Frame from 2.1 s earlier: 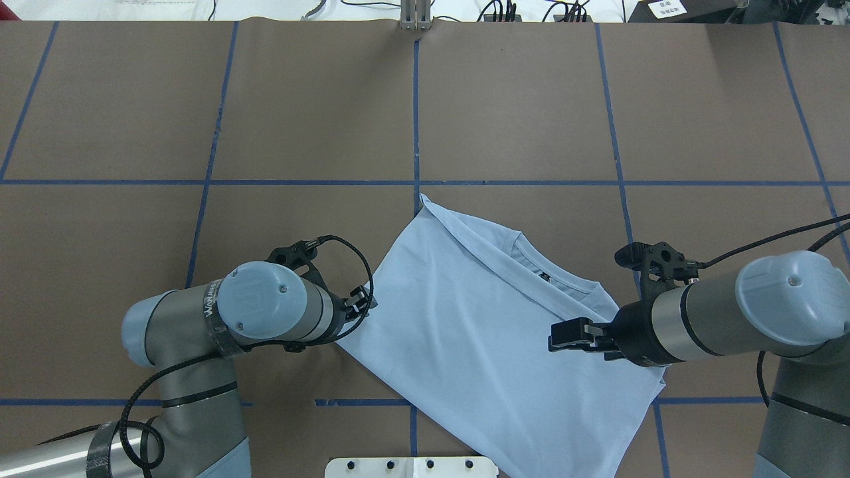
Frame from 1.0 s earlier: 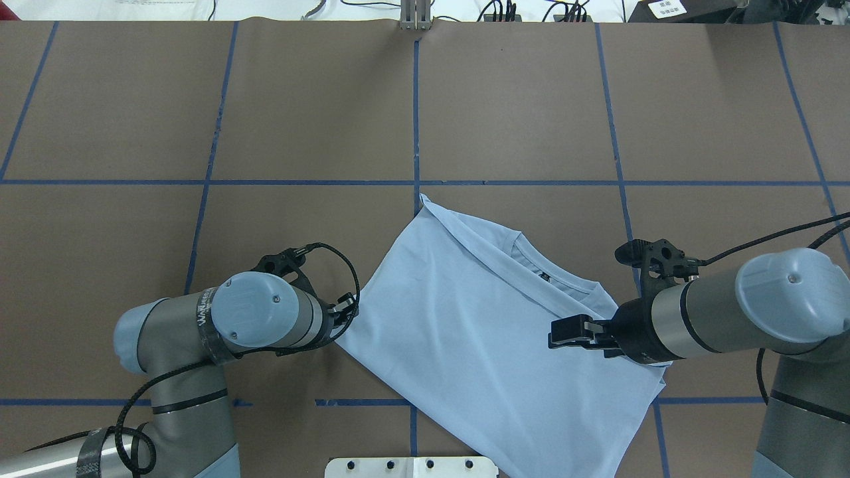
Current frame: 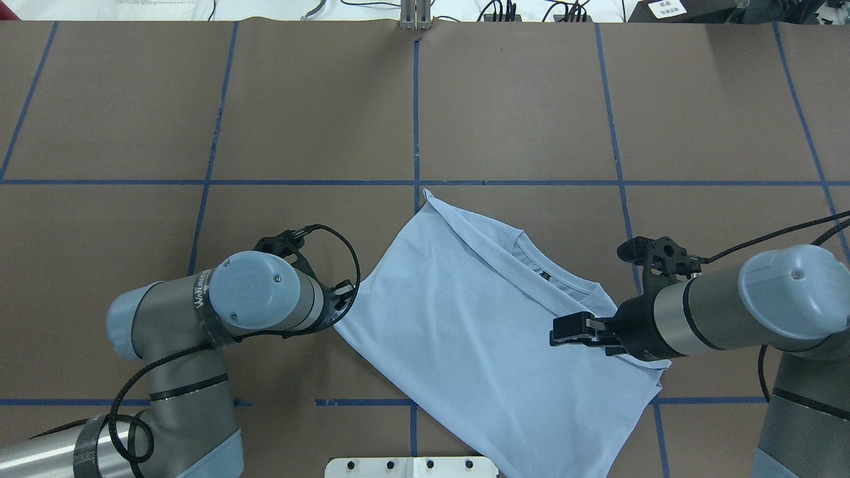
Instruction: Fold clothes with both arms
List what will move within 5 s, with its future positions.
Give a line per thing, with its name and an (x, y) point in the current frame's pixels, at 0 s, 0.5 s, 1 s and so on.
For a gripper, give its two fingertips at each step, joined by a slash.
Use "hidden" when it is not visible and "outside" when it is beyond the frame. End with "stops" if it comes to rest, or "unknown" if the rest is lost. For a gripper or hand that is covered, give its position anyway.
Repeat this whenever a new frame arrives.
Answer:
light blue T-shirt: (495, 347) (470, 317) (444, 287) (422, 261) (421, 249) stops
robot's left gripper: (331, 311)/(332, 311) (316, 252)/(317, 252) (312, 182)/(313, 182) (330, 131)/(331, 131) (348, 115)/(348, 115) (341, 111)/(354, 107) (311, 121)/(353, 108) (274, 148)/(322, 136) (266, 172)/(316, 159) (269, 179)/(319, 167) (270, 181)/(320, 169)
robot's right gripper: (552, 339)/(603, 348) (555, 330)/(606, 339) (559, 319)/(609, 330) (563, 309)/(613, 321) (562, 305)/(612, 316) (561, 300)/(611, 311) (543, 294)/(592, 303) (486, 308)/(540, 306) (475, 331)/(525, 317) (482, 343)/(529, 324) (488, 347)/(534, 329)

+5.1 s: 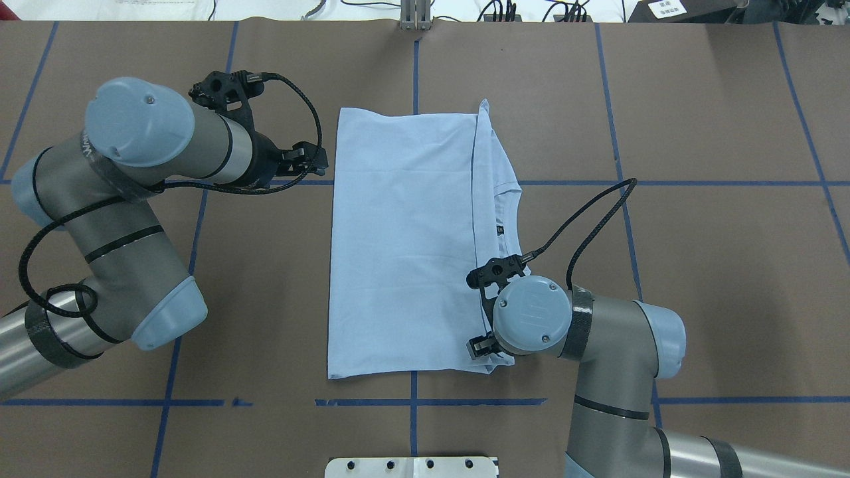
robot's left gripper: (270, 181)/(320, 169) (272, 183)/(322, 172) (281, 195)/(331, 184) (288, 205)/(338, 193) (291, 212)/(340, 199) (319, 288)/(364, 264) (330, 361)/(372, 333) (333, 381)/(370, 356) (339, 378)/(365, 360) (349, 371)/(354, 367) (347, 372)/(348, 371)
robot's right gripper: (488, 347)/(535, 329) (494, 340)/(540, 321) (515, 330)/(560, 311) (544, 313)/(589, 293) (538, 288)/(586, 270) (513, 279)/(564, 264) (499, 283)/(551, 273) (499, 284)/(551, 275) (501, 285)/(553, 276) (503, 285)/(554, 277) (496, 300)/(549, 299)

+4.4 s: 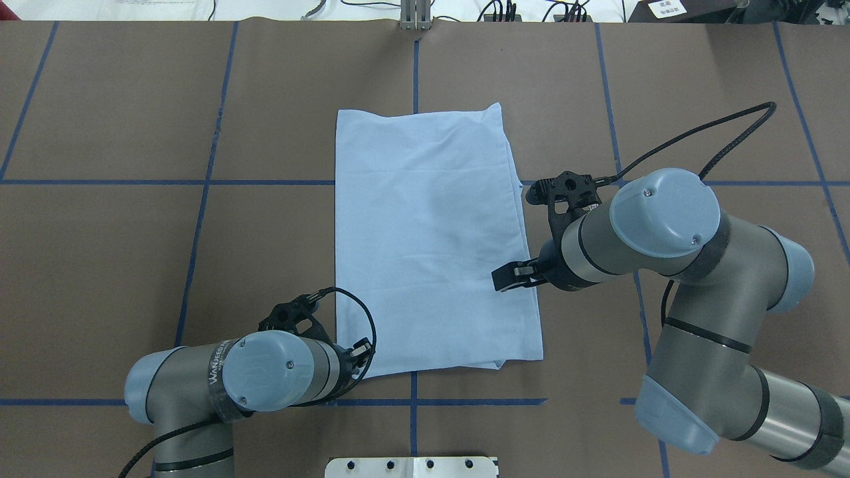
light blue T-shirt: (432, 244) (429, 249) (427, 253) (426, 255) (426, 256) (426, 256) (426, 257) (425, 257) (423, 265) (421, 276) (420, 273)
robot's left gripper: (347, 372)/(357, 366) (347, 371)/(349, 370) (347, 375)/(349, 374) (349, 377)/(351, 377) (351, 380)/(353, 379) (352, 380)/(354, 380) (352, 380)/(354, 380) (352, 380)/(354, 380) (349, 380)/(351, 379) (337, 395)/(339, 394) (329, 443)/(331, 442)
robot's right gripper: (503, 285)/(554, 276) (500, 291)/(553, 286) (481, 332)/(533, 344) (478, 357)/(526, 380) (482, 352)/(528, 377) (485, 351)/(531, 376) (491, 355)/(523, 372) (502, 362)/(504, 363) (497, 360)/(499, 361) (487, 381)/(489, 382) (479, 411)/(480, 412)

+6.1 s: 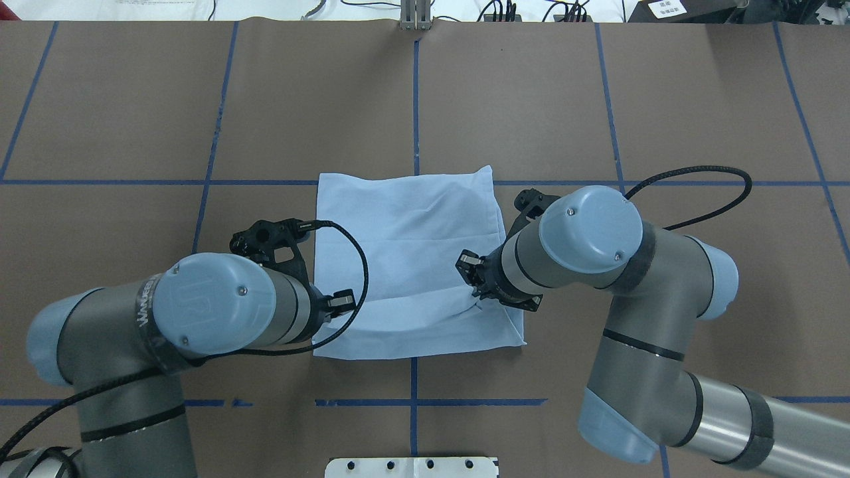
light blue T-shirt: (417, 266) (415, 254) (413, 247) stops
robot's left gripper: (324, 311)/(327, 311) (324, 243)/(326, 242) (323, 211)/(325, 210) (310, 161)/(331, 153) (283, 139)/(329, 124) (252, 147)/(300, 136) (155, 118)/(207, 116) outside/(37, 71) outside outside outside
robot's right gripper: (478, 292)/(480, 293) (473, 246)/(474, 247) (462, 219)/(464, 220) (460, 156)/(478, 167) (462, 129)/(504, 152) (464, 163)/(513, 175) (548, 166)/(600, 160) (713, 134)/(764, 124) outside outside outside

